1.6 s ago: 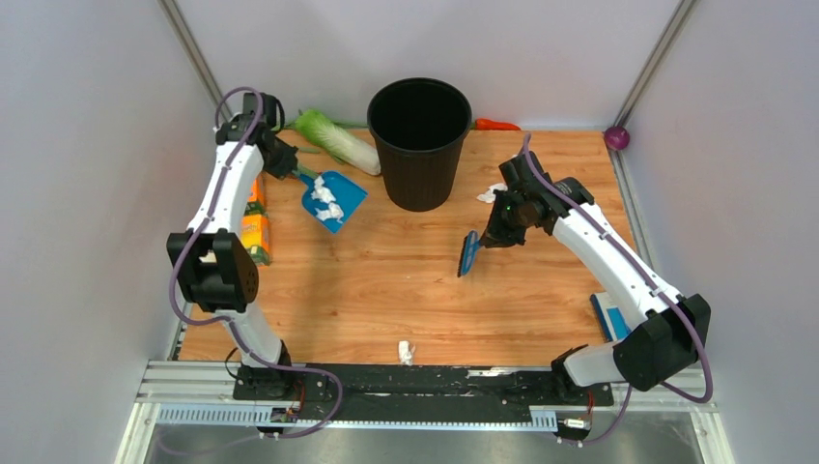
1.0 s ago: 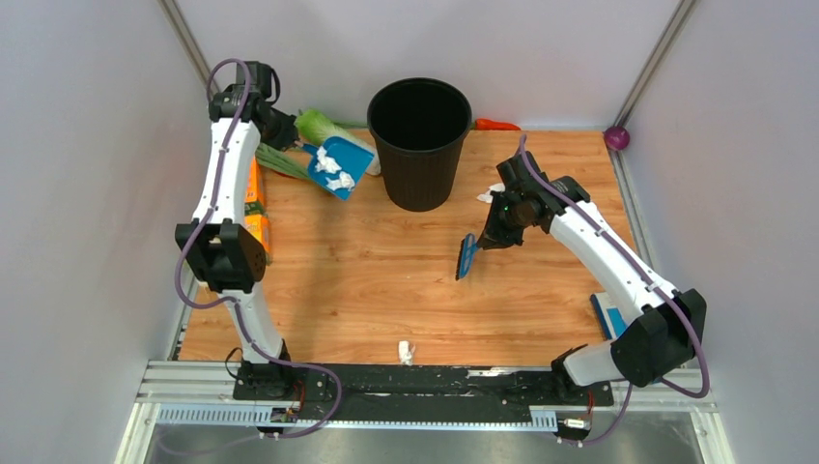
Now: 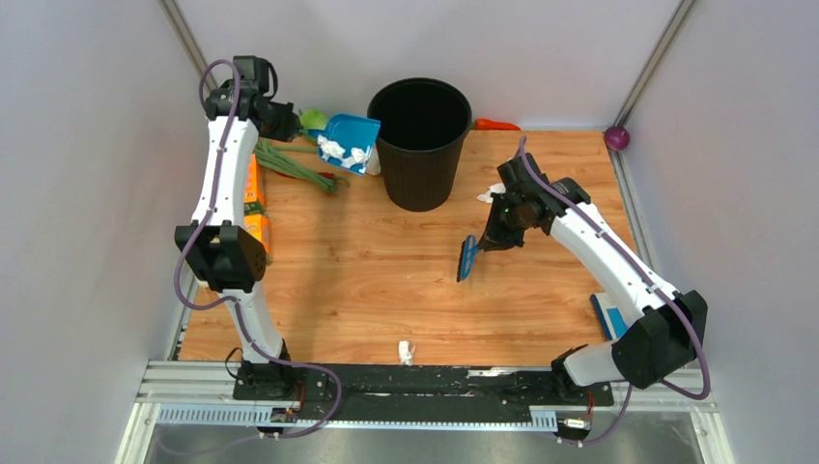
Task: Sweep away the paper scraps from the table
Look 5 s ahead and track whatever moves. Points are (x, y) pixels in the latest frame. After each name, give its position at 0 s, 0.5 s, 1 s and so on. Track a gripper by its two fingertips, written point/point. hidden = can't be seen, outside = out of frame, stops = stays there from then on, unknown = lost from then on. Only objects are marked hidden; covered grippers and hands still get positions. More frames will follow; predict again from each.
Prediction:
blue dustpan: (346, 141) (356, 121) (367, 101) (386, 89) (413, 87) (420, 84) (389, 80) (332, 121) (331, 174) (329, 227) (326, 247)
blue hand brush: (471, 255) (472, 259) (474, 262) (475, 264) (477, 263) (478, 256) (485, 215) (505, 195) (468, 246) (432, 297) (417, 332)
white paper scrap: (330, 147) (342, 129) (354, 110) (375, 105) (408, 115) hidden hidden hidden hidden hidden hidden
white paper scrap: (356, 156) (369, 139) (381, 121) (392, 111) hidden hidden hidden hidden hidden hidden hidden
robot's left gripper: (300, 130)/(300, 130) (299, 115)/(299, 115) (313, 97)/(313, 97) (337, 77)/(337, 77) (377, 66)/(377, 66) (389, 44)/(389, 44) (340, 33)/(340, 33) (275, 99)/(275, 99) (277, 183)/(277, 183) (282, 199)/(282, 199) (278, 217)/(278, 217)
robot's right gripper: (481, 246)/(482, 247) (482, 250)/(484, 250) (483, 252)/(485, 253) (485, 256)/(486, 256) (487, 256)/(488, 256) (487, 254)/(488, 254) (495, 207)/(496, 207) (516, 176)/(517, 176) (488, 227)/(490, 227) (450, 282)/(451, 282) (417, 334)/(418, 333)

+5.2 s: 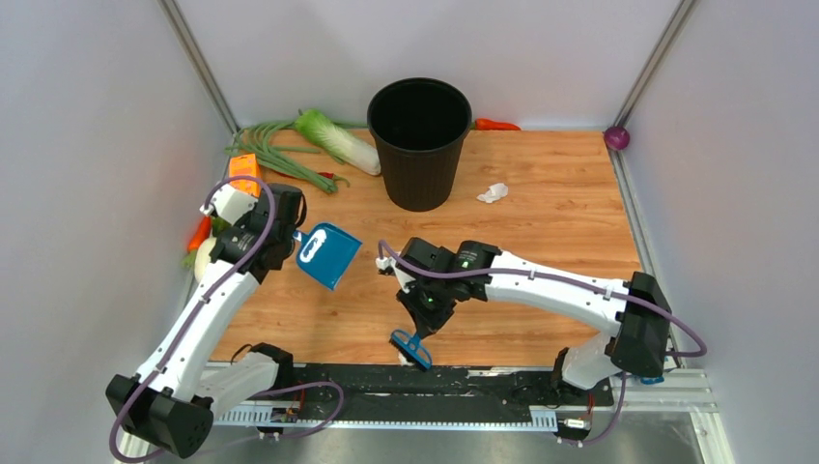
blue dustpan: (325, 253) (331, 253) (336, 256) (339, 258) (340, 260) (342, 256) (344, 253) (351, 255) (358, 258) (360, 260) (367, 248)
blue hand brush: (413, 345) (420, 259) (443, 230) (477, 210) (505, 192) (499, 185) (493, 179) (468, 195) (448, 216) (487, 242) (449, 258)
small white paper scrap: (406, 351) (423, 260) (418, 252) stops
white paper scrap: (493, 194) (493, 194) hidden hidden (493, 194) (493, 194) (493, 195) (470, 221) (445, 250) (445, 250) (436, 253)
robot's left gripper: (277, 220)/(277, 220) (285, 220)/(285, 220) (298, 224)/(298, 224) (308, 227)/(308, 227) (304, 221)/(304, 221) (306, 212)/(306, 212) (310, 211)/(310, 211) (315, 212)/(315, 212) (322, 222)/(322, 222) (317, 241)/(317, 241) (324, 230)/(324, 230)
robot's right gripper: (422, 333)/(423, 332) (426, 253)/(427, 252) (459, 229)/(460, 228) (500, 186)/(501, 186) (504, 180)/(505, 180) (510, 164)/(512, 164) (499, 165)/(500, 165) (485, 199)/(486, 199) (461, 199)/(462, 199) (494, 234)/(495, 234) (447, 243)/(449, 243)

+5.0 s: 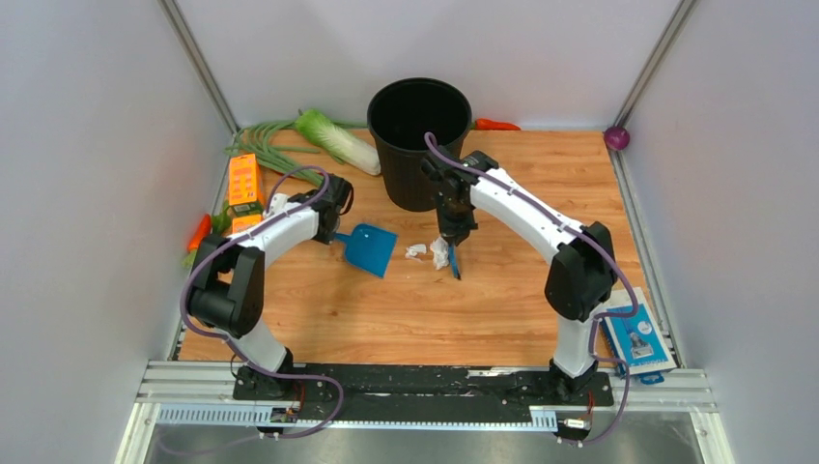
blue dustpan: (367, 247) (366, 250) (367, 253) (368, 259) (368, 267) (367, 271) (365, 263) (357, 238) (344, 201) (333, 167) (333, 142)
blue hand brush: (453, 258) (410, 258) (393, 259) (387, 258) (389, 255) (424, 237) (459, 235) (478, 241) (485, 241) stops
small white paper scrap: (416, 251) (373, 251) (368, 253) (364, 257) (361, 262) (362, 264) (360, 256) (351, 233) (337, 200) (326, 173) (326, 153)
white paper scrap: (440, 253) (392, 256) (379, 261) (375, 266) (376, 270) (377, 272) (375, 264) (366, 241) (352, 209) (342, 181) (343, 158)
robot's left gripper: (323, 232)/(323, 232) (322, 232)/(322, 232) (325, 234)/(325, 234) (327, 241)/(327, 241) (328, 245)/(328, 245) (328, 246)/(328, 246) (329, 243)/(329, 243) (313, 225)/(313, 225) (297, 189)/(297, 189) (283, 159)/(283, 159) (281, 132)/(281, 132)
robot's right gripper: (453, 243)/(454, 243) (416, 245)/(417, 245) (401, 243)/(403, 243) (389, 236)/(390, 236) (397, 241)/(398, 241) (425, 225)/(426, 225) (476, 228)/(477, 228) (489, 233)/(490, 233) (493, 232)/(494, 232) stops

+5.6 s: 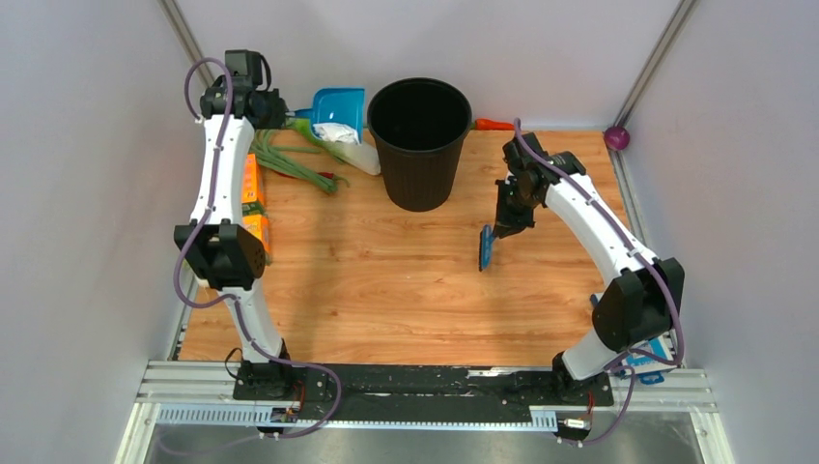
blue dustpan: (334, 114) (351, 101) (371, 89) (387, 81) (372, 84) (358, 87) (351, 125) (358, 234) (362, 252) (364, 263) (365, 268)
blue hand brush: (488, 245) (486, 245) (485, 245) (483, 244) (480, 242) (478, 240) (467, 239) (438, 242) (431, 254) (424, 265) (419, 270)
small white paper scrap: (326, 131) (343, 118) (362, 106) (379, 97) hidden hidden hidden hidden hidden hidden hidden
white paper scrap: (344, 133) (360, 122) (378, 113) (394, 105) hidden hidden hidden hidden hidden hidden hidden
robot's left gripper: (285, 113)/(285, 113) (292, 88)/(292, 88) (315, 78)/(315, 78) (357, 58)/(357, 58) (401, 58)/(401, 58) (362, 28)/(362, 28) (268, 107)/(268, 107) (307, 225)/(307, 225) (318, 244)/(318, 244) (321, 261)/(321, 261) (321, 265)/(325, 246)
robot's right gripper: (496, 235)/(498, 235) (493, 235)/(495, 236) (493, 235)/(494, 235) (493, 234)/(494, 235) (494, 234)/(495, 234) (491, 234)/(492, 234) (483, 228)/(484, 228) (457, 234)/(457, 234) (447, 250)/(448, 250) (443, 263)/(443, 264) (438, 265)/(451, 273)

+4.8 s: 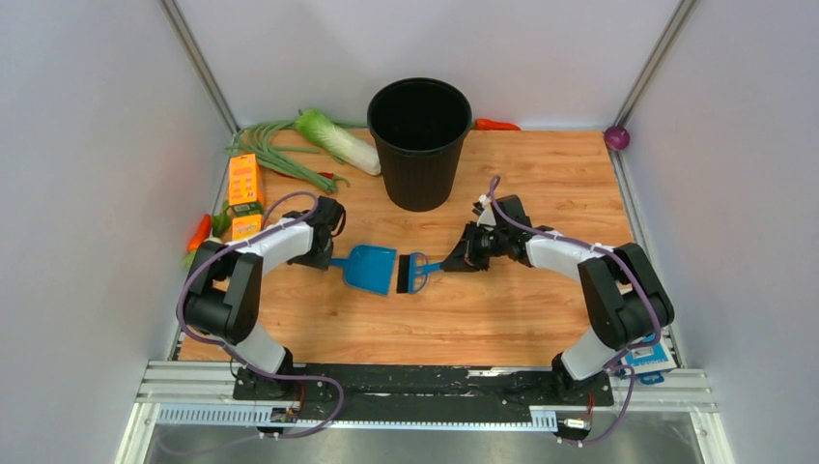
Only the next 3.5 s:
robot's left gripper: (321, 264)/(323, 257) (322, 265)/(326, 242) (313, 245)/(326, 222) (282, 228)/(302, 207) (257, 220)/(281, 200) (235, 189)/(261, 166) (238, 187)/(265, 166) (239, 191)/(265, 172)
robot's right gripper: (441, 267)/(442, 267) (437, 265)/(460, 278) (452, 251)/(484, 261) (463, 216)/(498, 225) (471, 205)/(507, 214) (475, 203)/(511, 213) stops

